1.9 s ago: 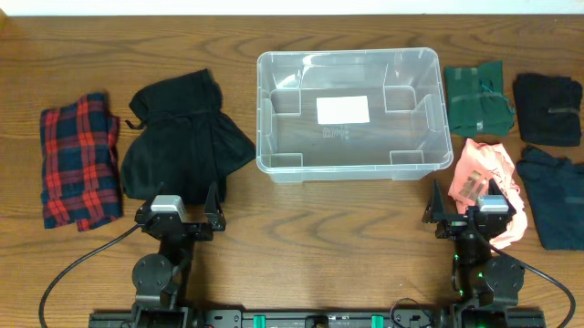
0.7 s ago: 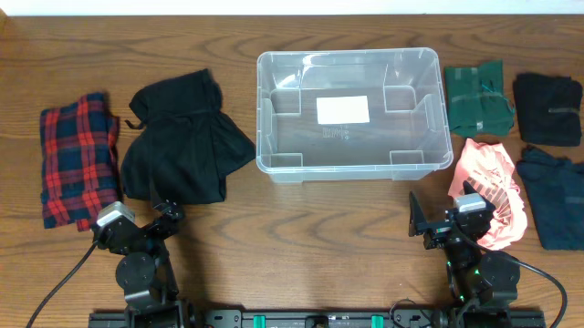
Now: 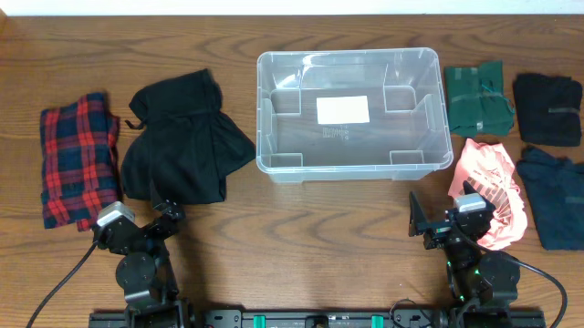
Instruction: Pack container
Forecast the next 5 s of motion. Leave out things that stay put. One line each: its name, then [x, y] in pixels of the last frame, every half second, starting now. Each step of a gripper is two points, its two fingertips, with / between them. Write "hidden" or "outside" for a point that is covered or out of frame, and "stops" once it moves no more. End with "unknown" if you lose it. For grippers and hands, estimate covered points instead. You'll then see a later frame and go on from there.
robot's right gripper: [412, 193]/[461, 183] [412, 193]/[461, 183] [412, 193]/[461, 183] [412, 193]/[461, 183] [412, 193]/[461, 183] [412, 193]/[461, 183] [422, 179]/[477, 167] [458, 134]/[525, 128] [506, 96]/[574, 92] [531, 93]/outside [517, 86]/[561, 93]

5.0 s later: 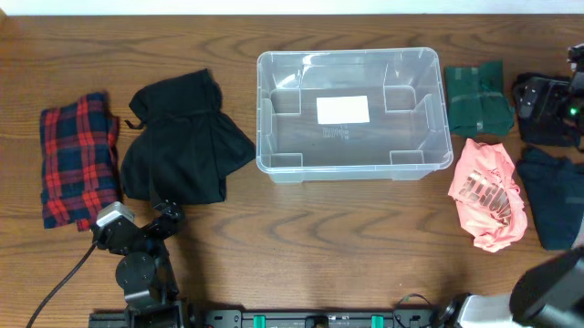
green folded garment: [478, 99] [478, 99] [478, 99] [478, 99] [480, 100] [502, 95] [459, 38] [332, 84] [318, 97] [303, 111] [305, 112]
robot's right gripper: [517, 86]/[561, 93] [516, 84]/[557, 88] [489, 89]/[529, 90] [481, 102]/[518, 104] [489, 109]/[495, 110] [515, 85]/[518, 86] [465, 34]/[467, 34] [337, 75]/[339, 75] [301, 95]/[303, 95] [283, 105]/[319, 94] [297, 93]/[335, 77]

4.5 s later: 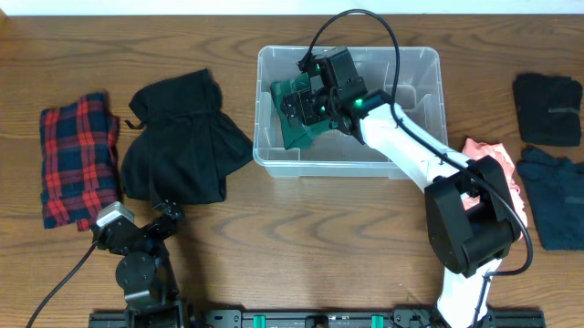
pink printed garment: [488, 194] [488, 194] [488, 194] [488, 194] [488, 194] [488, 194] [486, 196] [478, 199] [506, 113] [386, 53] [355, 69]
robot's right gripper: [283, 105]/[319, 94] [297, 93]/[335, 77] [381, 103]/[430, 99] [493, 135]/[543, 157] [495, 166]/[537, 191] [488, 171]/[525, 188] [474, 182]/[510, 201] [476, 191]/[481, 194] [503, 99]/[509, 102] [375, 50]/[381, 51] [348, 68]/[354, 69]

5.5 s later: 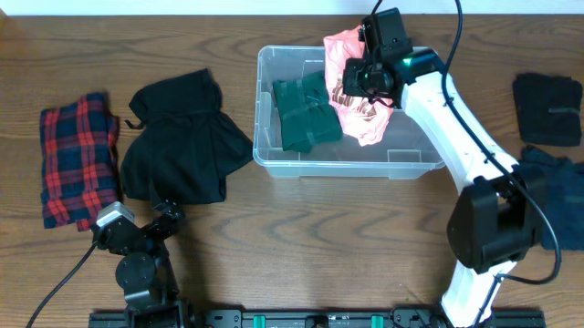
pink printed garment: [359, 86] [361, 97] [370, 103] [370, 106] [369, 108] [369, 111] stops
robot's right gripper: [350, 81]/[356, 82] [355, 91]/[361, 92] [362, 95]/[372, 98] [355, 91]/[395, 99] [376, 76]/[399, 77] [370, 92]/[371, 92] [377, 109]/[379, 108] [371, 108]/[380, 107] [464, 61]/[490, 66] [552, 94]/outside [579, 109]/outside

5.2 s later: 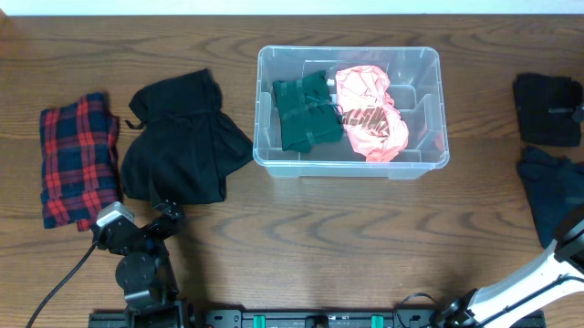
small black folded garment: [547, 109] [547, 109] [550, 108] [544, 66] [482, 47] [353, 92] [328, 118] [317, 131] [319, 135] stops
robot's right gripper: [582, 104]/outside [549, 117]/outside [558, 119]/[567, 124] [574, 87]/[577, 89] [473, 45]/[476, 44] [365, 99]/[366, 96] [339, 119]/[339, 116] [329, 134]/[329, 131] [330, 148]/[335, 116] [320, 124]/[320, 124] [311, 125]/[311, 125]

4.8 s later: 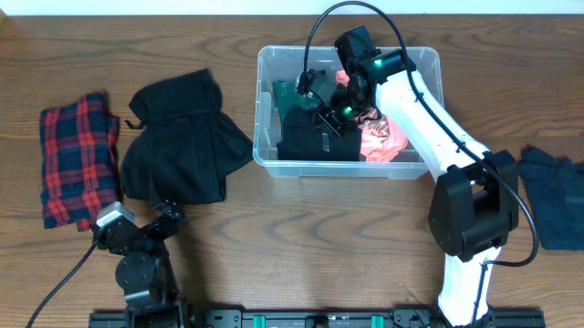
navy folded garment: [558, 199] [558, 199] [558, 199] [558, 199] [558, 199] [558, 199] [558, 199] [542, 190] stops
robot's right gripper: [311, 128]/[311, 128] [310, 123]/[310, 123] [307, 122]/[308, 120] [347, 85]/[361, 76] [517, 96]/[558, 113] [567, 151]/outside [553, 186]/[576, 227] [504, 157]/[517, 194] [502, 148]/[517, 178] [574, 162]/outside [550, 188]/[581, 223]

